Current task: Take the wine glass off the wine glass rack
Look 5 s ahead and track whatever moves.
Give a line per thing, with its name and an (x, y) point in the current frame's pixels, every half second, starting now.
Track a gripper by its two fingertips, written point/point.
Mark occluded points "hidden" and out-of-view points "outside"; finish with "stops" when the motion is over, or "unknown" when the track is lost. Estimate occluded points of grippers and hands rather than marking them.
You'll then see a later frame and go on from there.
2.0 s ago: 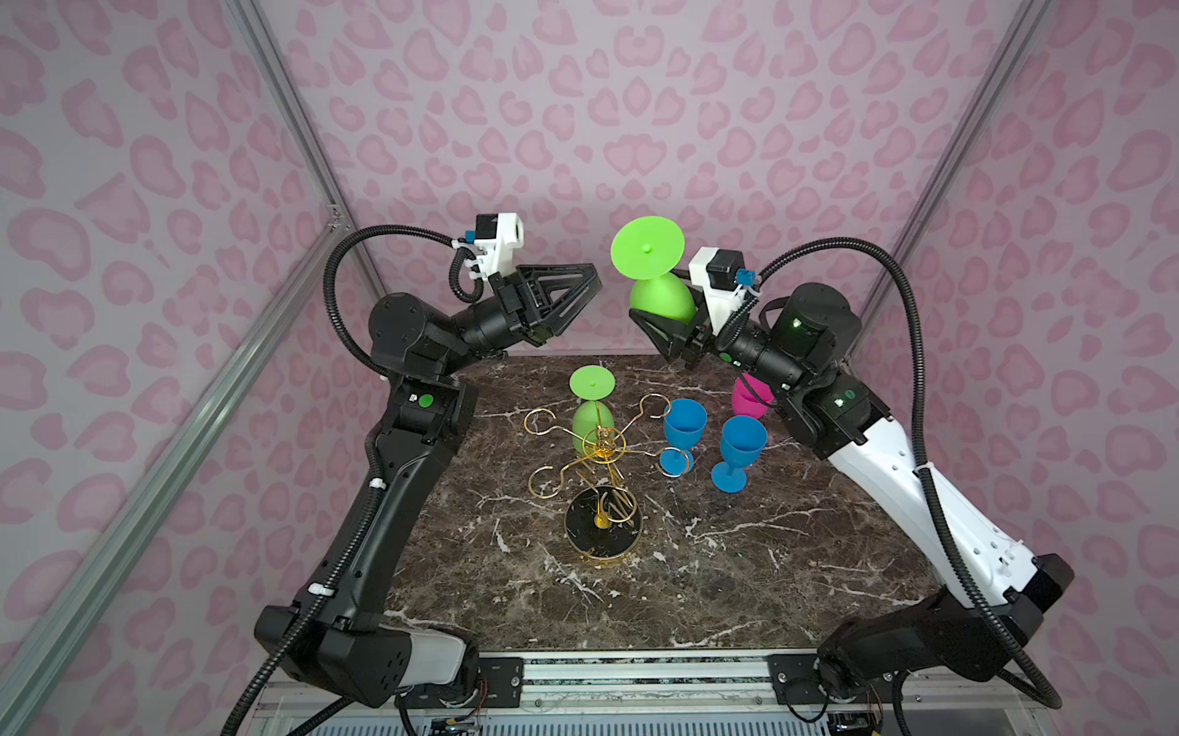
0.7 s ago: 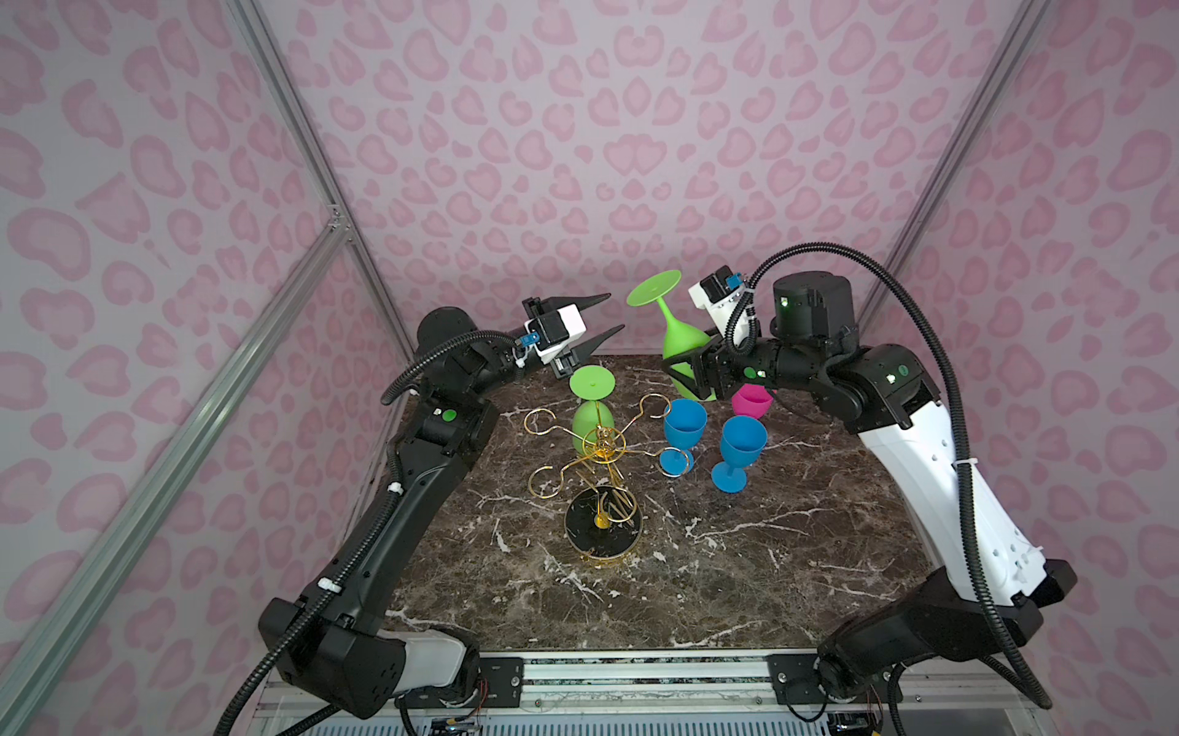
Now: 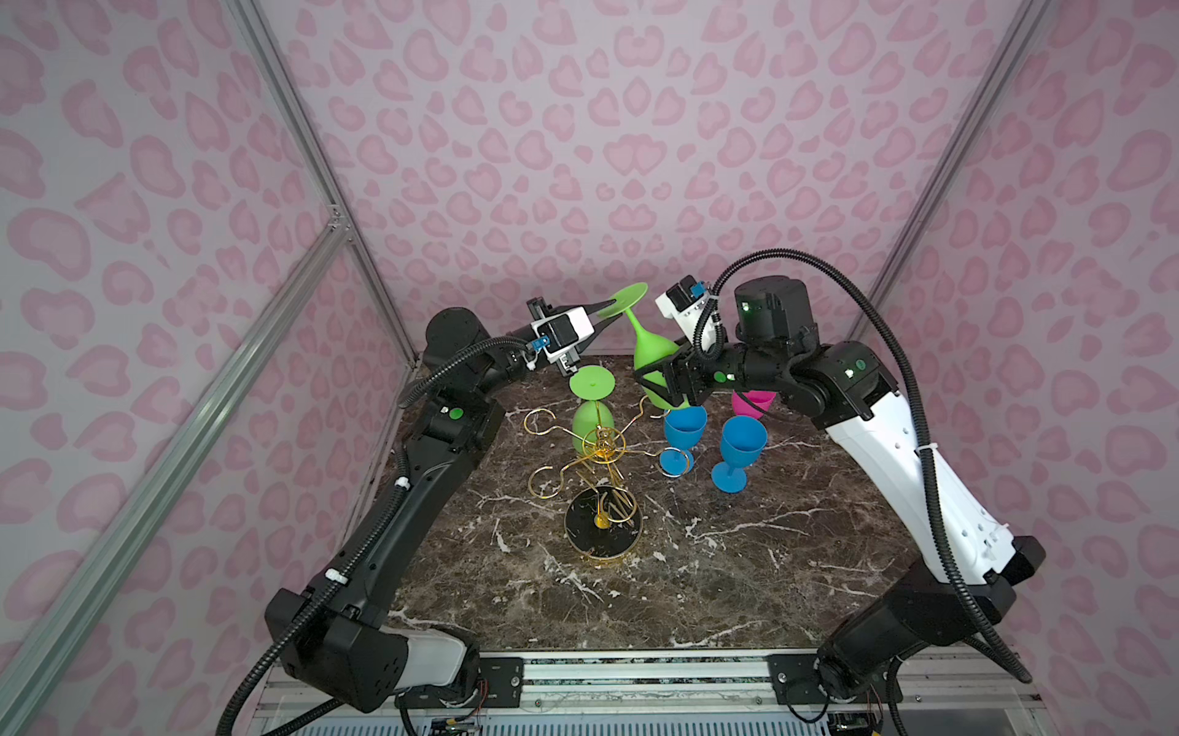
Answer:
green wine glass: (652, 353) (650, 357) (656, 348) (651, 327) (652, 321) (651, 319) (662, 310) (783, 325) (820, 408) (812, 423) (803, 419)
robot's left gripper: (614, 301)/(620, 313) (616, 304)/(617, 307) (608, 294)/(609, 296) (593, 277)/(594, 279) (591, 276)/(593, 278) (592, 277)/(594, 279) (586, 274)/(598, 285) (534, 259)/(574, 281) (476, 246)/(521, 259) stops
robot's right gripper: (635, 376)/(660, 354) (632, 380)/(659, 357) (678, 368)/(712, 338) (730, 367)/(751, 350) (697, 351)/(716, 337) (681, 329)/(689, 323) (689, 316)/(690, 315) (816, 324)/(817, 324) (853, 413)/(854, 413) (841, 424)/(842, 424) (828, 419)/(830, 419)

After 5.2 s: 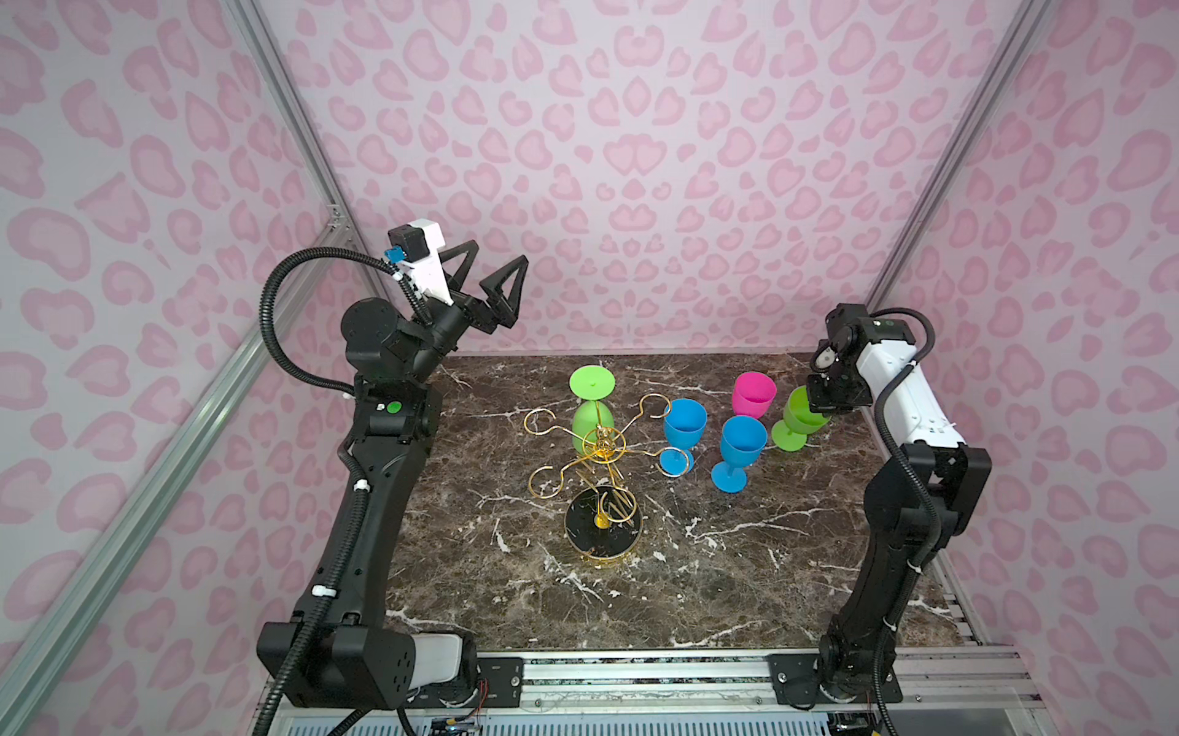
robot's left gripper: (476, 244)/(523, 259) (477, 246)/(525, 261) (477, 246)/(526, 262) (480, 253)/(524, 261) (530, 328)/(545, 319) (555, 369)/(573, 363) (568, 380)/(583, 375) stops
robot's right gripper: (825, 415)/(827, 415) (821, 416)/(823, 416) (815, 396)/(833, 396) (804, 390)/(832, 394) (763, 370)/(791, 367) (736, 381)/(764, 377) stops

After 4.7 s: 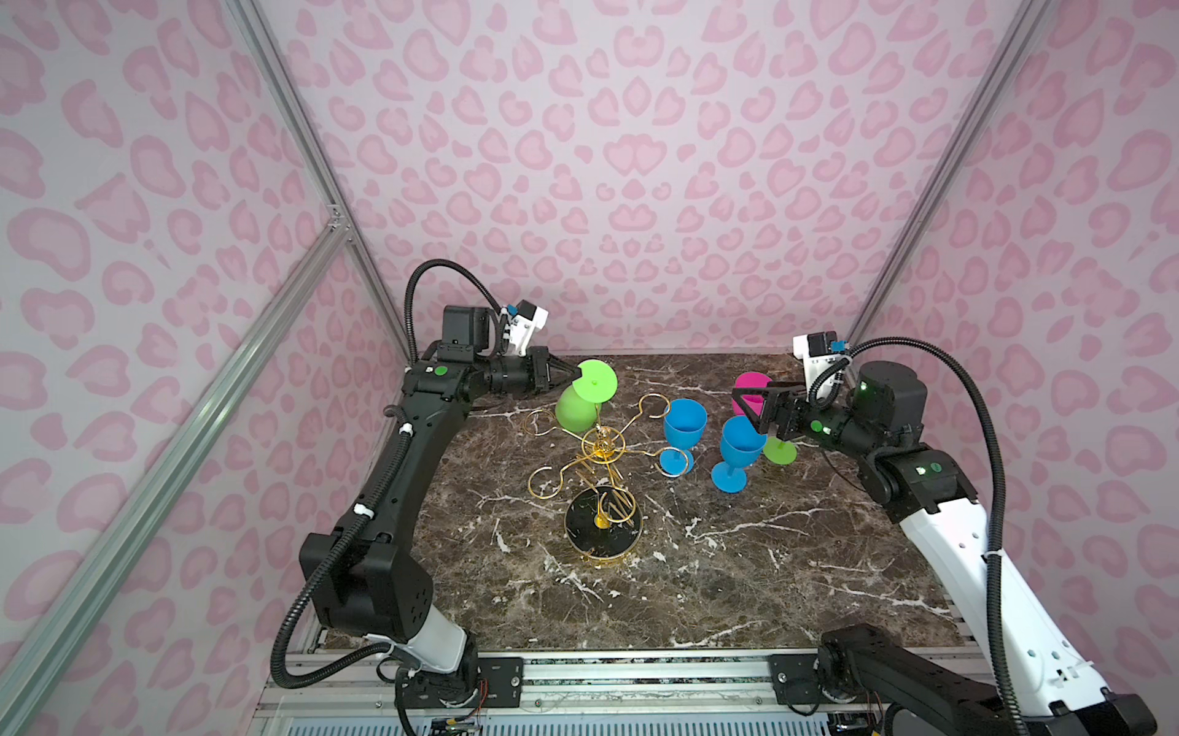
green wine glass: (584, 399) (588, 402) (592, 405) (595, 408) (598, 412) (602, 410) (606, 406) (606, 391) (594, 361) (572, 318) (575, 292)
robot's left gripper: (579, 373)/(580, 373) (575, 375)/(576, 374) (578, 376)/(579, 375) (582, 381)/(582, 380) (587, 390)/(587, 389) (589, 386)/(589, 386) (593, 379)/(594, 378) (596, 366)/(597, 365) (582, 334)/(582, 333) (547, 293)/(548, 292) (539, 266)/(539, 265)
robot's right gripper: (734, 392)/(765, 386) (733, 389)/(765, 384) (732, 385)/(764, 381) (731, 386)/(763, 381) (735, 387)/(768, 381) (734, 389)/(768, 384) (734, 389)/(768, 384) (735, 389)/(769, 383) (737, 386)/(772, 379) (725, 373)/(761, 359) (680, 356)/(716, 323)

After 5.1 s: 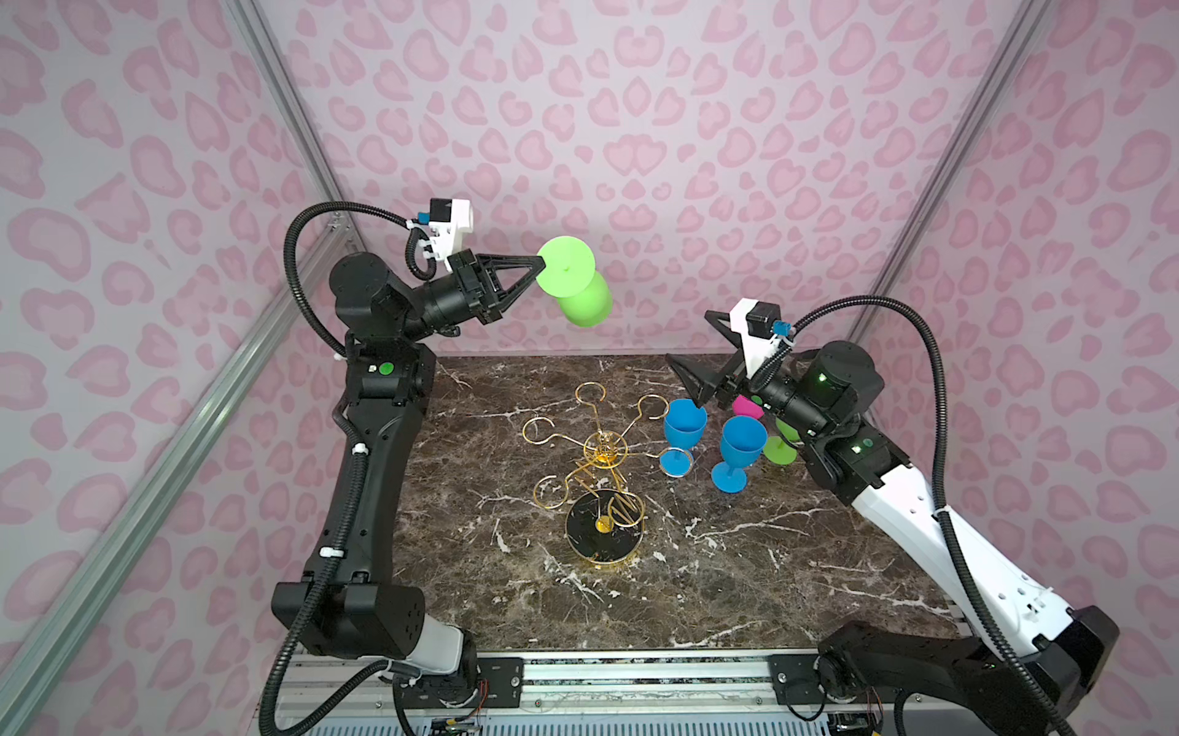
green wine glass: (578, 287) (614, 296) (624, 300) (632, 304) (632, 304) (654, 296) (690, 321) (686, 359) (656, 368) (639, 378) (642, 369)
robot's left gripper: (544, 264)/(544, 263) (581, 272)/(581, 271) (589, 273)/(589, 272) (593, 277)/(592, 276) (593, 278)/(593, 276) (591, 282)/(584, 267) (551, 292)/(570, 307) (582, 303)/(599, 338) (597, 312)/(610, 345) (604, 320)/(611, 338) (604, 320)/(606, 322)
robot's right gripper: (669, 354)/(706, 315) (636, 338)/(674, 290) (614, 334)/(651, 286) (607, 330)/(644, 284) (610, 328)/(644, 289) (628, 322)/(662, 289) (675, 364)/(708, 336) (667, 391)/(696, 366) (638, 402)/(663, 377) (620, 411)/(644, 388) (634, 413)/(664, 380)

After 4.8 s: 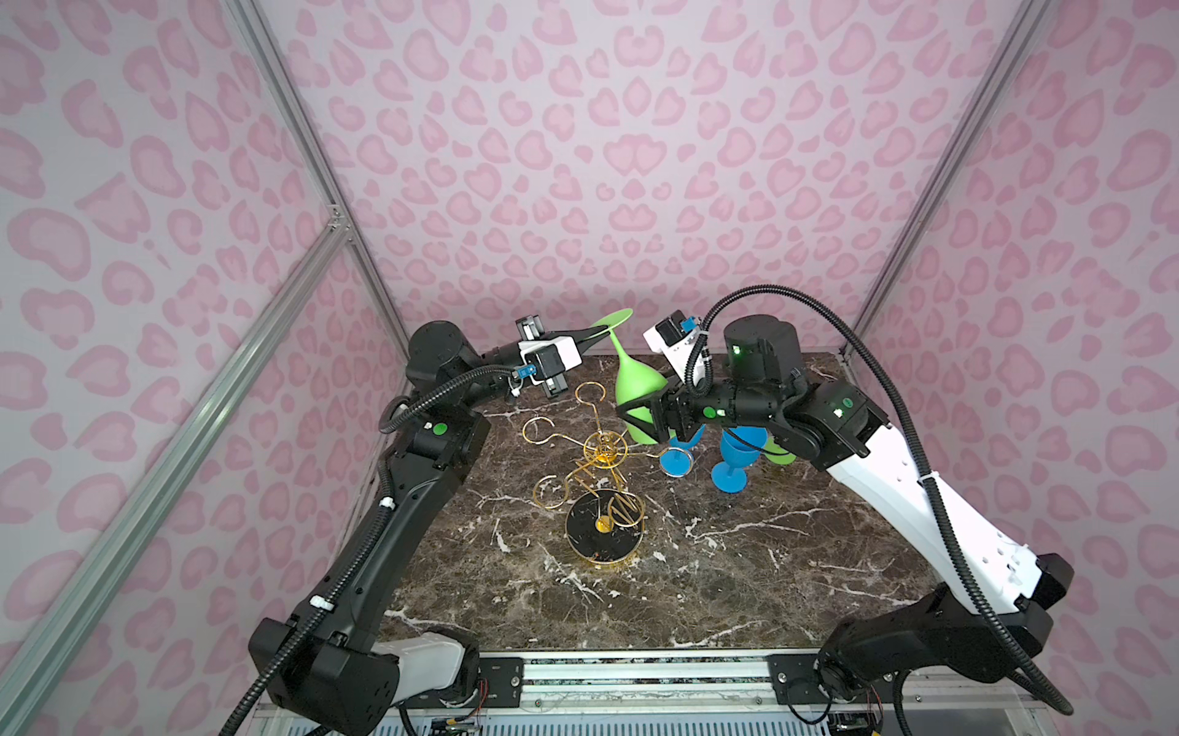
green wine glass: (637, 381) (647, 356) (650, 348) (657, 351) (729, 378) (777, 452) (749, 499) (717, 500) (705, 494) stops
robot's left gripper: (607, 329)/(608, 331) (597, 300)/(598, 302) (592, 295)/(594, 297) (590, 299)/(591, 301) (542, 282)/(589, 320) (441, 323)/(507, 335) (416, 355)/(480, 357) (415, 374)/(477, 372) (411, 381)/(472, 377) (428, 424)/(482, 418) (445, 455)/(495, 450)
robot's right gripper: (618, 411)/(643, 387) (693, 419)/(725, 383) (696, 390)/(725, 367) (676, 351)/(681, 347) (770, 363)/(771, 362) (826, 467)/(828, 466) (770, 494)/(771, 493) (737, 490)/(739, 490) (716, 476)/(735, 467) (766, 437)/(818, 434) (791, 448)/(842, 457)

